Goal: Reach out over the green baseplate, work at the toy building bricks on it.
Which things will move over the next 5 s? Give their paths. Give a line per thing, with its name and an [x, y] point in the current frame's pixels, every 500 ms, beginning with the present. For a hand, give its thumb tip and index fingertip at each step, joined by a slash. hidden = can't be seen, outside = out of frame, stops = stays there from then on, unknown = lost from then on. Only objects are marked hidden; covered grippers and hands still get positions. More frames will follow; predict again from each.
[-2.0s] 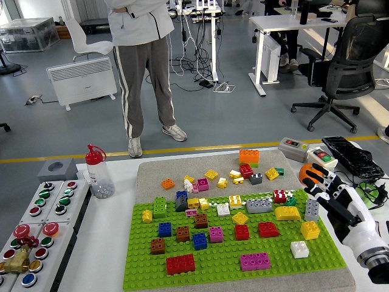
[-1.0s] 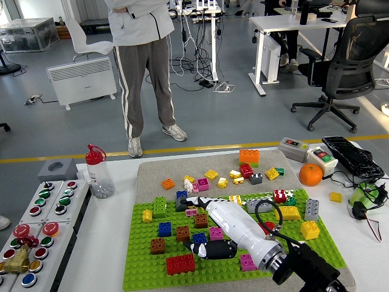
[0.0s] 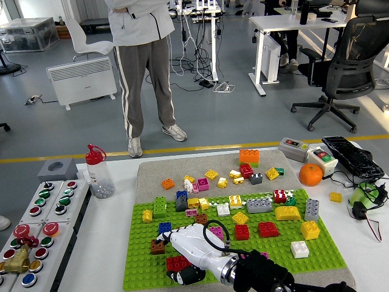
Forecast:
long red toy brick: [181, 264] [181, 264] [181, 264] [181, 264] [181, 264] [181, 265] [181, 266] [182, 256] [202, 240] [238, 237] [255, 245]
white and black robot hand: [168, 273]/[156, 243] [172, 275]/[161, 247] [176, 274]/[165, 249] [178, 274]/[168, 251] [180, 273]/[171, 254] [179, 274]/[173, 256] [179, 274]/[174, 257] [180, 264]/[175, 246] [201, 249]/[196, 231] [237, 245]/[232, 227] [254, 254]/[248, 236]

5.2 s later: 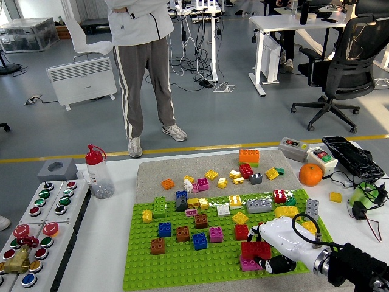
white and black robot hand: [255, 259]/[249, 240] [256, 264]/[249, 246] [257, 264]/[250, 246] [257, 263]/[250, 246] [256, 264]/[250, 247] [257, 265]/[250, 248] [257, 266]/[250, 248] [257, 266]/[251, 248] [257, 265]/[251, 247] [257, 265]/[250, 247] [256, 266]/[247, 245]

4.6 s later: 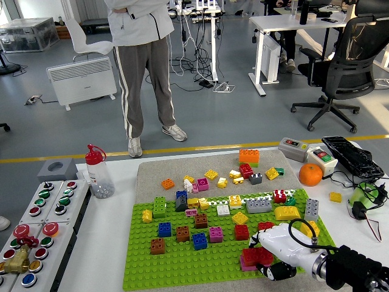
white and black robot hand: [257, 265]/[250, 247] [256, 266]/[246, 244] [256, 266]/[244, 242] [256, 264]/[245, 240] [257, 263]/[246, 238] [257, 258]/[246, 228] [258, 240]/[248, 216] [258, 234]/[249, 228] [253, 250]/[244, 248] [251, 255]/[242, 253] [253, 255]/[244, 255]

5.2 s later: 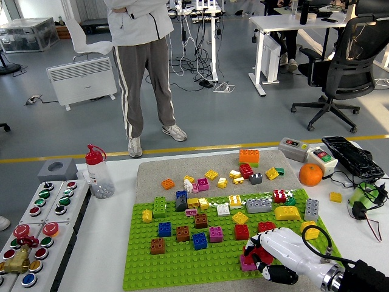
white and black robot hand: [254, 255]/[245, 255] [255, 257]/[246, 255] [253, 259]/[244, 258] [252, 260]/[243, 260] [251, 261]/[242, 261] [249, 261]/[241, 261] stops

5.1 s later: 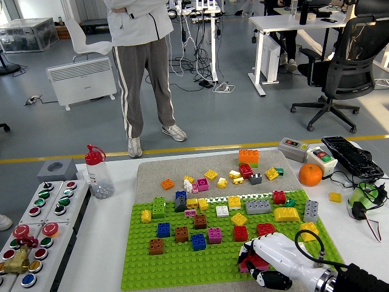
white and black robot hand: [247, 262]/[239, 262] [249, 257]/[241, 255] [249, 262]/[241, 262] [249, 259]/[241, 258] [252, 252]/[244, 251] [252, 257]/[244, 255] [252, 257]/[244, 255] [251, 257]/[243, 256] [250, 261]/[241, 261] stops
human hand, with wristwatch on the right: outside outside outside outside outside outside outside outside [64, 136]/[75, 139] [84, 149]/[96, 152] [119, 171]/[132, 173]

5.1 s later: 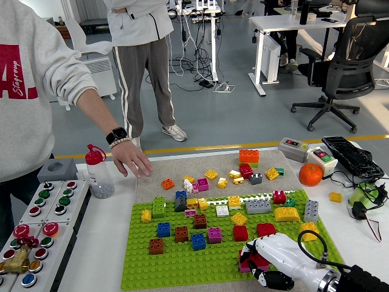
white and black robot hand: [249, 262]/[241, 262] [250, 258]/[241, 257] [249, 259]/[240, 259] [248, 261]/[239, 261] [249, 260]/[240, 260] [250, 260]/[241, 259] [250, 260]/[241, 259] [250, 260]/[241, 259] [250, 259]/[241, 258] [251, 256]/[242, 256] [253, 252]/[244, 251]
human hand, with wristwatch on the right: [126, 175]/[139, 177] [129, 194]/[144, 194] [130, 198]/[146, 199] [130, 200]/[146, 201] [131, 201]/[147, 201] [130, 193]/[146, 197] [92, 159]/[105, 163] [65, 139]/[75, 141] outside outside [2, 153]/[16, 160]
human hand, bare wrist on the left: outside outside outside [182, 234]/[187, 256] [170, 243]/[176, 257] outside outside outside outside outside outside

